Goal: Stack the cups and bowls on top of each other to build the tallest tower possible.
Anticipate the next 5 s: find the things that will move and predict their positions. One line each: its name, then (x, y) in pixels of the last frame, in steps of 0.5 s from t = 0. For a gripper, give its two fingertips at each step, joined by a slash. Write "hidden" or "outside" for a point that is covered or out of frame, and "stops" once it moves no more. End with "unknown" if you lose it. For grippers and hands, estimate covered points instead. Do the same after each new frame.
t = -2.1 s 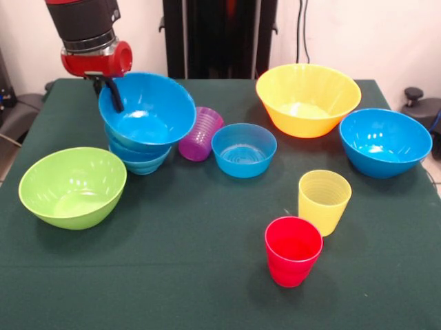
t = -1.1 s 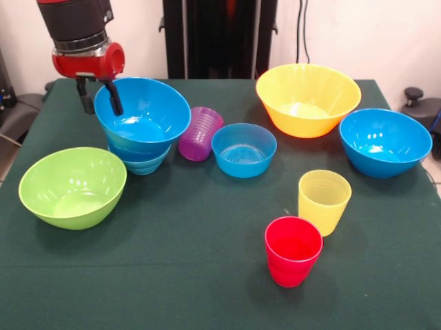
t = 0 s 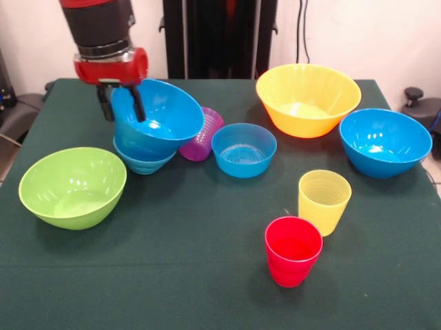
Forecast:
large blue bowl: (156, 118) (175, 133) (198, 180) (192, 178) (198, 177) (198, 177) (199, 177) (202, 179) (206, 184) stops
translucent blue bowl: (148, 134) (159, 144) (175, 166) (177, 162) (182, 160) (182, 160) (182, 160) (184, 159) (185, 156) (183, 154) (181, 152)
small ribbed blue bowl: (144, 151) (152, 155) (167, 161) (171, 157) (175, 156) (175, 156) (175, 156) (176, 156) (178, 155) stops
gripper: (139, 121)/(117, 120) (163, 137)/(138, 137) (148, 148)/(121, 147) (131, 146)/(104, 144) (125, 143)/(99, 141) (130, 144)/(104, 142) (162, 151)/(135, 149) (185, 163)/(159, 162) (185, 161)/(160, 159) (176, 159)/(152, 156) (174, 151)/(151, 148)

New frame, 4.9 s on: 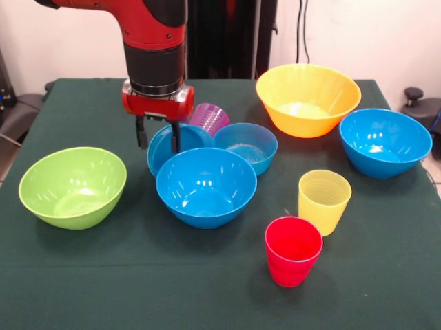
translucent blue bowl: (182, 153) (179, 149) (176, 146) (176, 144) (171, 138) (164, 125) (166, 122) (166, 126) stops
small ribbed blue bowl: (177, 153) (174, 150) (171, 148) (171, 146) (168, 142) (165, 136) (167, 139) stops
purple cup: (207, 129) (208, 129) (208, 128) (210, 128) (211, 127) (214, 124) stops
gripper: (174, 152)/(151, 148) (175, 140)/(152, 136) (170, 135)/(147, 131) (174, 133)/(151, 128) (172, 126)/(150, 121) (168, 102)/(147, 97) (154, 74)/(134, 68) (150, 60)/(130, 53) (156, 59)/(137, 53) (166, 72)/(146, 67) (166, 99)/(144, 95)

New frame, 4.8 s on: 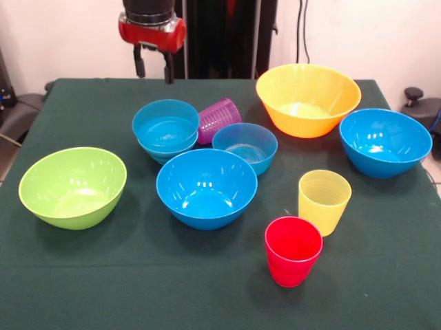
gripper: (168, 81)/(148, 77) (161, 106)/(140, 101) (168, 115)/(147, 111) (175, 118)/(154, 114) (206, 122)/(184, 118) (229, 138)/(206, 134) (227, 166)/(205, 160) (218, 188)/(198, 182) (220, 191)/(199, 184) (215, 189)/(194, 182) (222, 183)/(200, 175)

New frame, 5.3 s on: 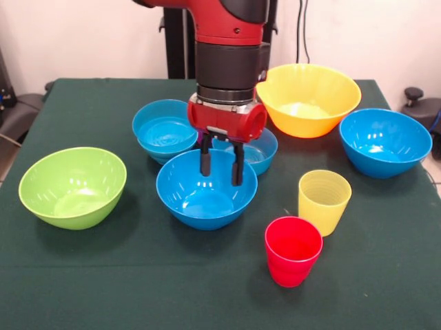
gripper: (233, 184)/(210, 176) (248, 189)/(225, 181) (247, 197)/(225, 189) (236, 202)/(215, 193) (235, 207)/(215, 198) (237, 205)/(216, 196) (240, 190)/(218, 181) (249, 185)/(226, 175) (251, 194)/(229, 184) (246, 208)/(224, 198) (247, 212)/(225, 201)

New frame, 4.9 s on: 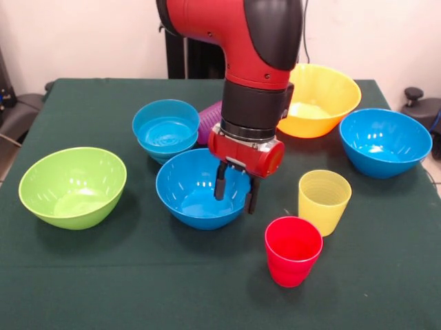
large blue bowl: (206, 188) (206, 188) (204, 188) (192, 188) (177, 191) (166, 191) (171, 188) (184, 176) (193, 155) (195, 135) (191, 121)
gripper: (245, 212)/(224, 201) (252, 215)/(230, 204) (249, 224)/(228, 213) (231, 220)/(226, 218) (215, 221)/(212, 219) (206, 221)/(203, 219) (207, 212)/(206, 211) (217, 193)/(217, 193) (228, 172)/(228, 172) (230, 153)/(230, 153) (224, 140)/(224, 140)

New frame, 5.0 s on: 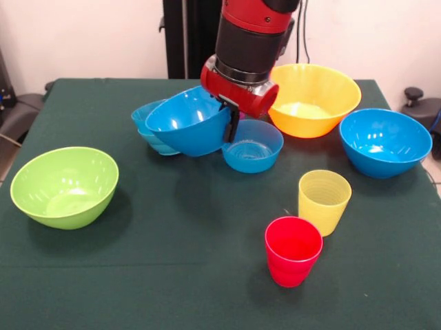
large blue bowl: (191, 121) (186, 111) (184, 100) (183, 90) (156, 73) (135, 67) (130, 75) (128, 82) (135, 83) (144, 84) (146, 84)
translucent blue bowl: (165, 122) (173, 128) (169, 125) stops
gripper: (224, 139)/(224, 139) (219, 131)/(219, 131) (218, 119)/(218, 119) (219, 111)/(219, 111) (193, 97)/(193, 97) (170, 93)/(170, 93) (164, 101)/(164, 101) (161, 109)/(161, 109) (168, 110)/(168, 110) (178, 110)/(178, 110) (181, 110)/(181, 110)

